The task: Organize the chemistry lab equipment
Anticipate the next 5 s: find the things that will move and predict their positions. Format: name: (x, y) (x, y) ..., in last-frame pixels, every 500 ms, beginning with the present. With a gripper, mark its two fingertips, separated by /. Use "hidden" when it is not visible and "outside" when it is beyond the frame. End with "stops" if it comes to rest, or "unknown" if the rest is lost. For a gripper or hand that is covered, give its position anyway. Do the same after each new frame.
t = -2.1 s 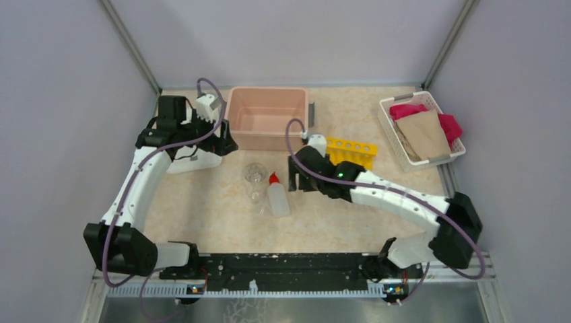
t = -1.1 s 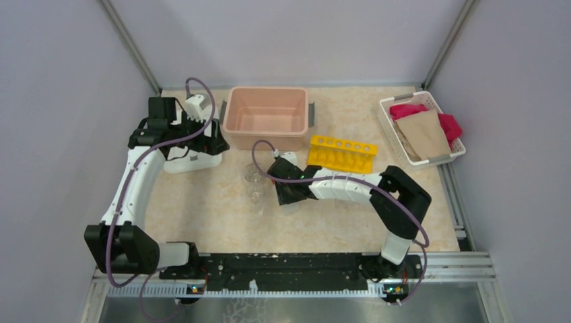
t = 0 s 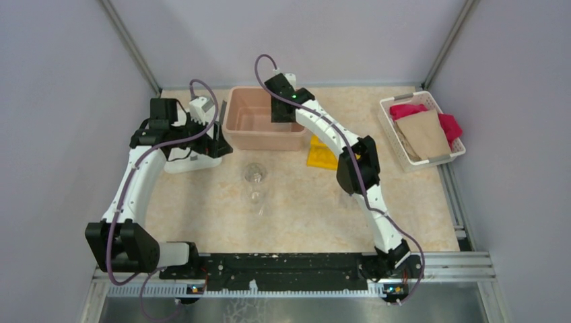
clear glass flask: (254, 175) (254, 175) (254, 175) (254, 175) (253, 173) (253, 168) (253, 138) (251, 118) stops
robot's left gripper: (214, 142)/(232, 149) (226, 152)/(240, 160) (241, 160)/(253, 169) (251, 166)/(260, 173) (252, 166)/(259, 171) (253, 163)/(256, 166) (253, 127)/(257, 131) (251, 111)/(255, 114) (245, 107)/(250, 110) (246, 112)/(250, 114) (243, 109)/(257, 118)
robot's right gripper: (278, 120)/(286, 120) (277, 120)/(292, 120) (281, 103)/(300, 105) (305, 139)/(317, 140) (311, 147)/(321, 148) (314, 150)/(323, 151) (316, 152)/(325, 153) (318, 154)/(325, 155) (318, 153)/(326, 154) (303, 168)/(312, 167) (267, 191)/(279, 188)

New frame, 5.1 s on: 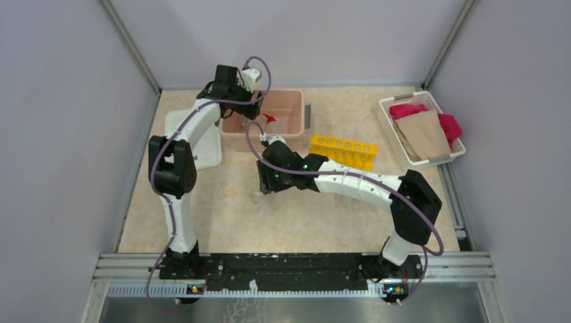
wash bottle with red nozzle: (274, 125) (281, 124) (286, 124) (286, 123) (286, 125) (286, 125) (286, 125) (287, 125) stops
small clear beaker: (256, 195) (256, 193) (257, 185) (264, 149) (275, 117) (276, 123) (277, 124) hidden hidden hidden hidden
thin clear tube: (262, 206) (262, 206) (262, 206) (260, 206) (254, 199) (256, 200) (260, 204) (261, 205) (260, 204) (256, 195) hidden
robot's left gripper: (240, 102)/(258, 112) (210, 79)/(232, 88) (201, 126)/(222, 133) (199, 127)/(220, 136) (210, 138)/(226, 147) (223, 171)/(230, 189) (239, 188)/(242, 209) (250, 189)/(253, 210) (256, 194)/(258, 213) (255, 193)/(256, 197) (259, 170)/(259, 170)
robot's right gripper: (261, 189)/(273, 185) (259, 193)/(267, 190) (257, 183)/(257, 183) (267, 131)/(267, 131) (283, 112)/(283, 112) (286, 127)/(286, 127) (287, 127)/(287, 127) (287, 127)/(294, 125) (286, 122)/(297, 121) (286, 112)/(294, 113) (296, 115)/(303, 115)

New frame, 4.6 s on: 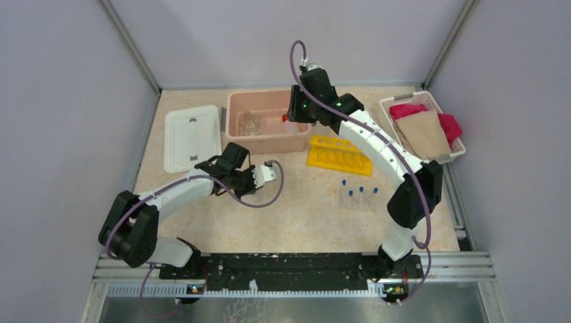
wash bottle with red nozzle: (290, 124) (291, 123) (292, 123) (292, 124) (292, 124) (293, 123) (288, 126) (286, 141) stops
clear glass flask: (249, 123) hidden hidden hidden hidden hidden hidden hidden hidden (242, 141) (242, 141)
pink plastic bin: (268, 121) (269, 121) (269, 121) (271, 122) (271, 122) (271, 122) (270, 128) (263, 140) stops
robot's left gripper: (255, 192)/(255, 192) (259, 154)/(259, 154) (252, 118)/(252, 118) (247, 113)/(260, 132) (258, 115)/(266, 131) (264, 134)/(267, 147) (263, 145)/(264, 148) (256, 155)/(258, 170) (217, 114)/(228, 139) (181, 160)/(191, 176) (187, 168)/(192, 176)
robot's right gripper: (288, 115)/(296, 116) (301, 113)/(307, 113) (310, 118)/(316, 118) (313, 121)/(320, 121) (315, 126)/(322, 126) (318, 127)/(324, 128) (319, 127)/(325, 128) stops

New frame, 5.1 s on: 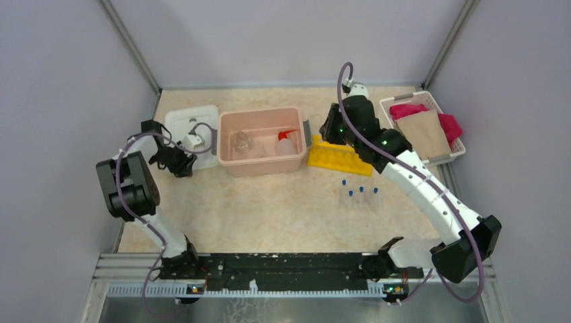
white bin lid: (192, 139) (177, 144) (177, 118) (183, 60) (248, 88) (263, 150) (291, 240) (299, 263) (300, 265) (300, 265) (287, 255)
robot's left gripper: (188, 168)/(192, 175) (186, 168)/(186, 168) (179, 129)/(179, 129) (180, 82)/(180, 82) (227, 86)/(227, 86) (243, 109)/(243, 109) (249, 128)/(249, 128) (245, 155)/(248, 166) (231, 138)/(237, 149) (219, 127)/(225, 136) (219, 119)/(225, 134)
robot's right gripper: (322, 129)/(326, 129) (320, 129)/(324, 130) (319, 130)/(323, 130) (318, 128)/(322, 128) (320, 122)/(332, 124) (309, 136)/(330, 116) (296, 156)/(307, 135) (287, 197)/(298, 181) (289, 230)/(295, 219) (289, 227)/(292, 222) (289, 222)/(289, 222)

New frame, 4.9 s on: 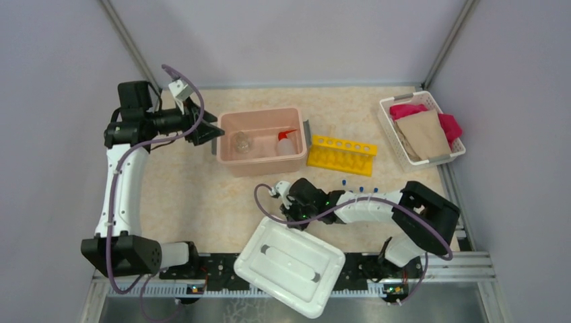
white bin lid: (290, 267) (279, 224) (274, 170) (270, 163) (268, 169) (266, 166) (260, 147) (257, 148) (252, 149) (251, 147) (273, 116)
robot's left gripper: (217, 119)/(224, 131) (233, 142)/(236, 166) (225, 149)/(225, 174) (235, 169)/(229, 185) (246, 160)/(244, 168) (245, 164)/(244, 166) (233, 137)/(233, 141) (232, 146)/(232, 152) (232, 145)/(232, 151) (231, 143)/(231, 150) (208, 84)/(229, 115)
robot's right gripper: (289, 225)/(289, 224) (286, 188)/(286, 188) (296, 132)/(296, 132) (292, 129)/(292, 129) (288, 134)/(288, 134) (279, 130)/(294, 126) (307, 134)/(326, 105) (311, 170)/(315, 133) (283, 176)/(283, 144) (273, 157)/(273, 155) (285, 126)/(286, 124)

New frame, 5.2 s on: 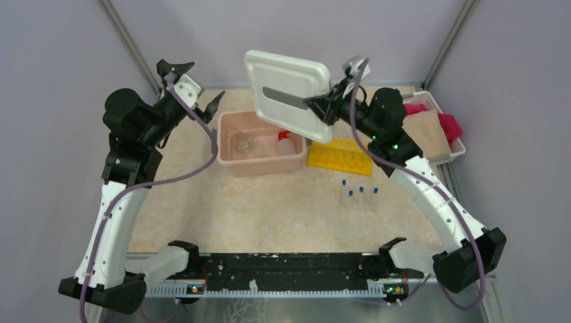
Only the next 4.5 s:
white bin lid: (288, 95) (276, 107) (263, 125) (258, 125) (258, 128) (260, 130) (261, 133) stops
robot's left gripper: (194, 64)/(223, 90) (178, 86)/(205, 97) (191, 123)/(214, 132) (193, 130)/(214, 143) (198, 133)/(216, 147) (194, 128)/(213, 141) (193, 125)/(211, 136) (192, 126)/(211, 136) (202, 129)/(219, 139) (205, 124)/(223, 134)
robot's right gripper: (305, 98)/(307, 97) (298, 98)/(299, 99) (281, 117)/(282, 118) (278, 112)/(279, 113) (283, 119)/(291, 127) (297, 118)/(311, 122) (289, 124)/(306, 125) (291, 127)/(308, 126) (299, 127)/(317, 126) (293, 129)/(317, 130)

